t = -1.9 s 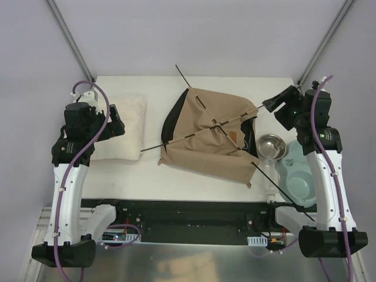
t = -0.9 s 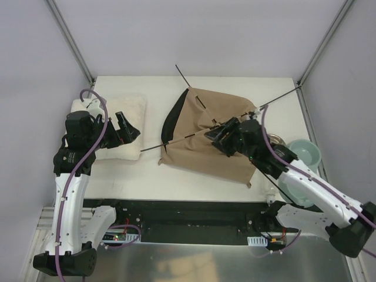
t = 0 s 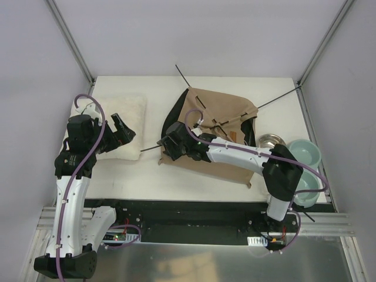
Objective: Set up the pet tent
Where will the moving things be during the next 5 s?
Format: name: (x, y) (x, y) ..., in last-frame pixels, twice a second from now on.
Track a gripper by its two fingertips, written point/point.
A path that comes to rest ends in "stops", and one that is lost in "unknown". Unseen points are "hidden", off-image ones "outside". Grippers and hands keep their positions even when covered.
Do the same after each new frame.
robot's left gripper: (116, 139)/(135, 132) (114, 142)/(133, 134) (111, 143)/(131, 135) (109, 145)/(129, 137) (118, 152)/(136, 145) (137, 154)/(150, 150) (148, 149)/(156, 150) (155, 149)/(162, 151) (156, 147)/(160, 148) stops
robot's right gripper: (159, 143)/(164, 151) (158, 145)/(161, 150) (159, 145)/(159, 147) (163, 140)/(163, 141) (159, 138)/(160, 139) (160, 131)/(160, 132) (162, 128)/(162, 129) (161, 123)/(162, 125) stops

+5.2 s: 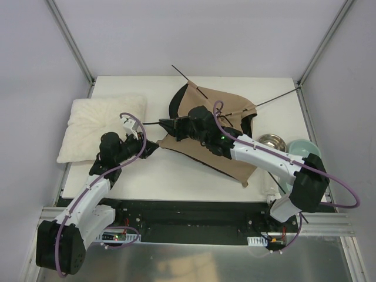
tan fabric pet tent with black poles: (211, 129) (211, 128) (208, 129) (204, 130) (203, 131) (203, 131) (202, 131) (201, 131) stops
robot's left gripper: (157, 143)/(159, 144) (158, 142)/(159, 142) (152, 145)/(152, 145) (150, 144)/(150, 144) (150, 145)/(150, 145) (150, 145)/(150, 145) (151, 144)/(151, 144) (152, 147)/(152, 147) (151, 148)/(152, 149) (151, 150)/(151, 150) (151, 151)/(152, 152)
robot's right gripper: (160, 121)/(160, 123) (162, 122)/(162, 124) (171, 131)/(171, 132) (171, 133)/(171, 135) (169, 133)/(170, 135) (168, 134)/(169, 136) (168, 133)/(169, 134) (167, 133)/(168, 135) (166, 135)/(167, 136) (164, 136)/(166, 136) (163, 137)/(165, 138)

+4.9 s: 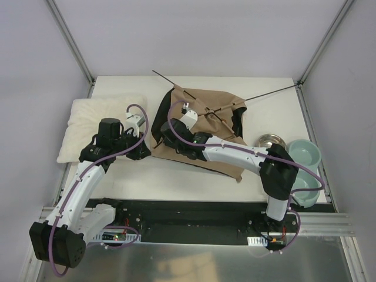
tan fabric pet tent with black poles: (200, 131) (185, 126) (184, 127) (183, 136) (183, 136) (183, 136) (183, 136) (183, 136) (183, 136) (180, 137) (174, 139)
robot's left gripper: (151, 151)/(152, 151) (148, 152)/(151, 153) (139, 148)/(146, 149) (128, 142)/(139, 142) (126, 138)/(138, 138) (127, 140)/(139, 138) (128, 139)/(140, 138) (128, 139)/(140, 138) (125, 140)/(138, 139) (122, 140)/(135, 138) (120, 137)/(134, 135)
robot's right gripper: (164, 137)/(165, 138) (150, 147)/(152, 147) (149, 149)/(150, 150) (148, 142)/(158, 145) (187, 119)/(201, 119) (198, 116)/(212, 115) (199, 105)/(209, 111) (202, 111)/(208, 117) (204, 117)/(204, 118) (201, 117)/(201, 117) (195, 116)/(195, 117)

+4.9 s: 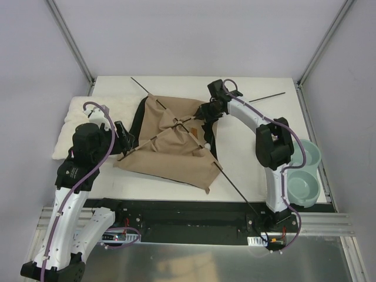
tan fabric pet tent with black poles: (175, 139) (170, 136) (170, 129) (169, 120) (170, 119) (177, 126) (188, 135) (191, 134) (188, 133) stops
robot's left gripper: (121, 137)/(134, 136) (119, 133)/(133, 132) (119, 129)/(133, 127) (117, 122)/(131, 120) (115, 119)/(129, 116) (115, 118)/(129, 114) (127, 119)/(139, 115) (128, 122)/(140, 117) stops
robot's right gripper: (195, 118)/(196, 118) (194, 111)/(194, 111) (195, 104)/(195, 104) (200, 97)/(200, 97) (199, 98)/(199, 98) (214, 107)/(214, 107) (229, 121)/(229, 121) (224, 121)/(224, 121) (218, 117)/(217, 123) (223, 107)/(228, 122) (206, 127)/(218, 121)

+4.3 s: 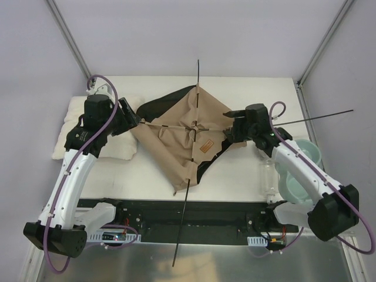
tan fabric pet tent with black poles: (187, 133) (187, 133) (187, 133) (186, 133) (184, 126) (180, 110) (183, 89) (187, 66) (192, 48) (196, 36) (202, 30)
clear plastic bottle: (269, 179) (269, 179) (269, 179) (269, 179) (269, 179) (269, 179) (269, 179) (269, 179) (264, 179) (249, 177) (226, 174)
robot's left gripper: (128, 123)/(140, 118) (128, 123)/(140, 118) (126, 123)/(139, 117) (125, 123)/(138, 117) (122, 122)/(137, 117) (120, 119)/(134, 114) (111, 118)/(127, 115) (110, 122)/(125, 122) (110, 123)/(125, 122) (112, 121)/(127, 120) (112, 121)/(128, 120)
robot's right gripper: (224, 114)/(224, 130) (208, 107)/(224, 108) (208, 133)/(217, 124) (207, 135)/(212, 128) (204, 126)/(205, 126) (202, 113)/(203, 112) (206, 95)/(206, 95) (207, 78)/(207, 77) (205, 64)/(206, 64) (206, 46)/(206, 45) (212, 41)/(213, 41)

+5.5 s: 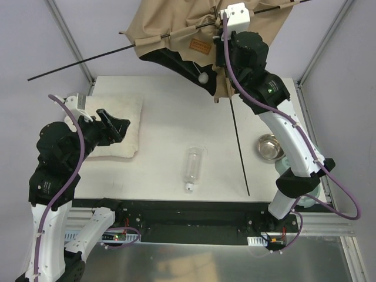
tan fabric pet tent with black poles: (210, 28) (228, 39) (229, 86) (229, 104) (229, 114) (229, 124) (229, 124) (229, 124) (228, 124) (228, 121) (230, 118)
clear plastic bottle: (193, 168) (163, 164) (145, 161) (141, 160) stops
robot's left gripper: (114, 120)/(129, 119) (117, 122)/(132, 121) (119, 122)/(134, 121) (122, 124)/(136, 123) (123, 125)/(137, 123) (125, 124)/(139, 123) (127, 125)/(141, 123) (129, 127)/(143, 124) (131, 127)/(145, 124) (132, 125)/(146, 122) (134, 122)/(147, 119)
robot's right gripper: (220, 41)/(221, 41) (225, 52)/(226, 52) (223, 96)/(223, 96) (218, 119)/(218, 119) (220, 118)/(220, 119) (213, 119)/(227, 124) (203, 157)/(219, 161) (194, 189)/(207, 190) (195, 190)/(196, 191) (200, 182)/(200, 182) (211, 166)/(211, 166)

